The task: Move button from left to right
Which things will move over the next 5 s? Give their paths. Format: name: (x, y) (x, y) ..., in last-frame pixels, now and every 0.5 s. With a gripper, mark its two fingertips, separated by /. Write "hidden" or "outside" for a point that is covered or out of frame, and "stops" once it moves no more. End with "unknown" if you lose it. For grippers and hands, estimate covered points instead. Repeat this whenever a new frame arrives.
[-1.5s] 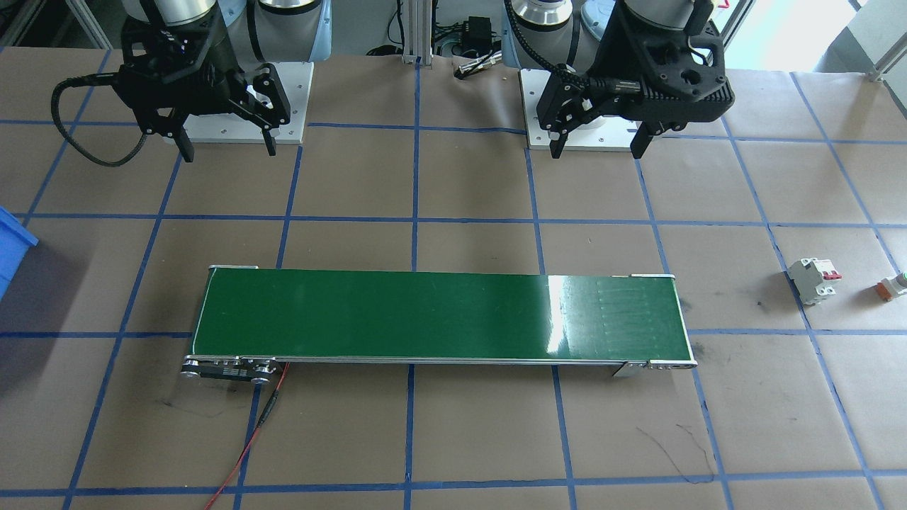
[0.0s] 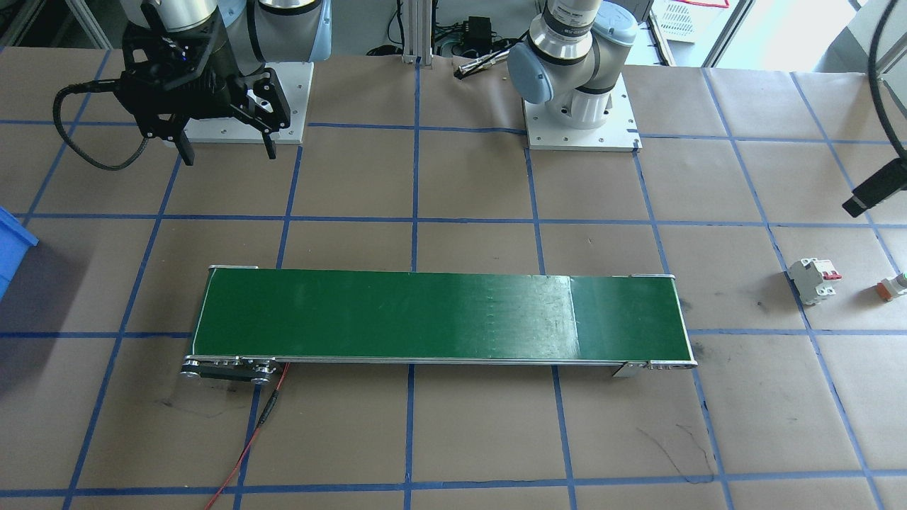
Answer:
right gripper: (846, 207)/(855, 217) outside outside outside (896, 268)/(904, 278) (885, 271)/(897, 283) (874, 275)/(889, 290) (872, 278)/(889, 292) (877, 278)/(892, 291) (882, 278)/(896, 291) (887, 278)/(900, 290)

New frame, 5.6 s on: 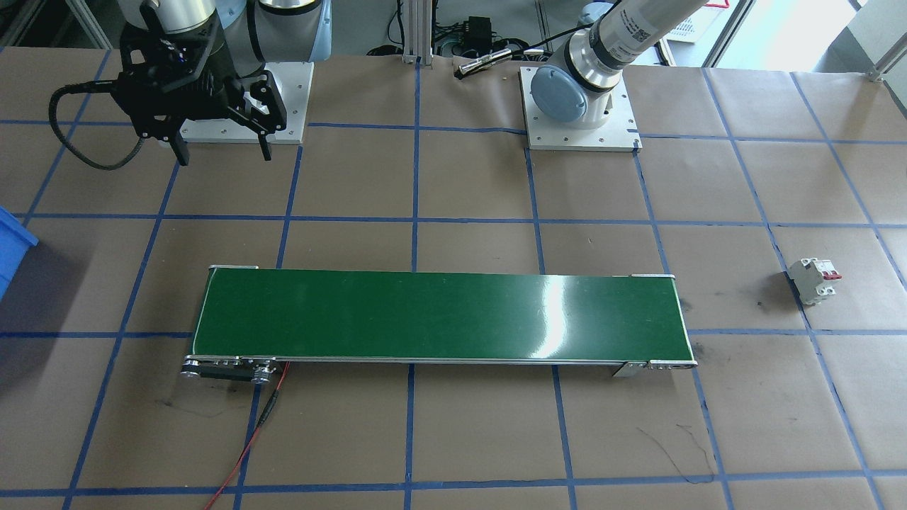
green push button with white and orange body: hidden hidden (779, 256) (711, 256) hidden hidden hidden hidden hidden hidden (542, 309)
left gripper: (184, 164)/(268, 159) (184, 164)/(268, 159) (184, 164)/(268, 159) (184, 164)/(268, 159) (184, 164)/(268, 159) (184, 164)/(268, 159) (184, 164)/(268, 159) (184, 164)/(268, 159) (186, 170)/(269, 164) (187, 175)/(270, 169) (190, 185)/(272, 179)
right gripper: outside outside (760, 248)/(777, 262) (695, 254)/(710, 266) (666, 268)/(678, 280) (643, 284)/(653, 296) (619, 300)/(628, 312) (615, 303)/(624, 317) (608, 297)/(617, 310) (601, 292)/(611, 302) (595, 282)/(608, 291)

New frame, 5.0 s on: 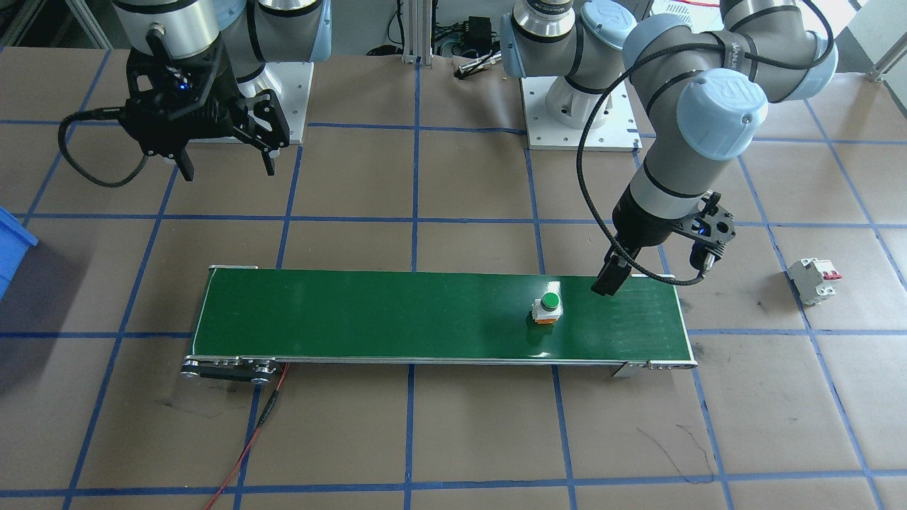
green push button with white and orange body: (546, 309) (503, 308) (461, 308) (421, 306) (381, 307) (341, 309) (301, 310) (135, 282) (6, 261) hidden hidden
left gripper: (188, 180)/(271, 174) (214, 242)/(286, 231) (239, 304)/(302, 289) (277, 311)/(338, 298) (286, 314)/(334, 300) (290, 318)/(321, 302) (293, 323)/(308, 304) (130, 291)/(144, 278) (1, 266)/(16, 256) outside outside
right gripper: (595, 286)/(605, 295) (598, 235)/(637, 243) (600, 185)/(669, 191) (603, 153)/(681, 166) stops

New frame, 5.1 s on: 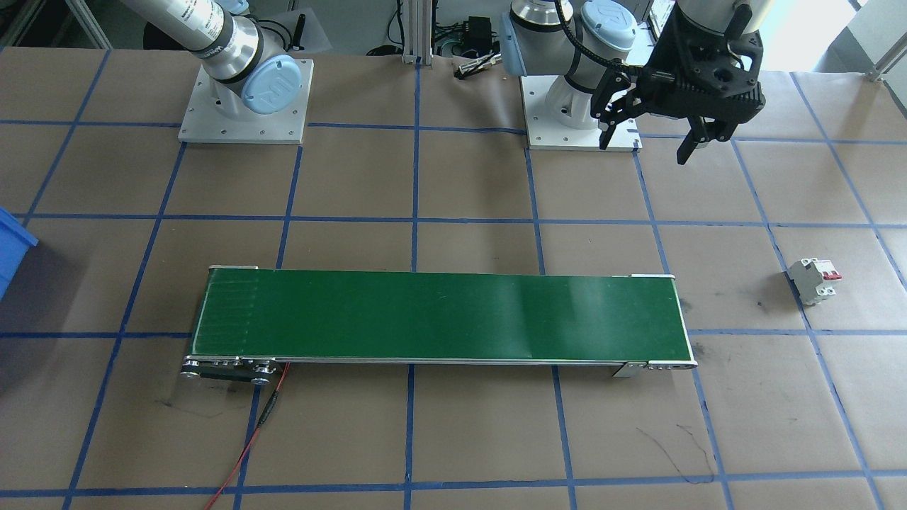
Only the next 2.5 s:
left gripper: outside outside outside (9, 153)/(80, 148) (105, 174)/(185, 166) (163, 186)/(248, 177)

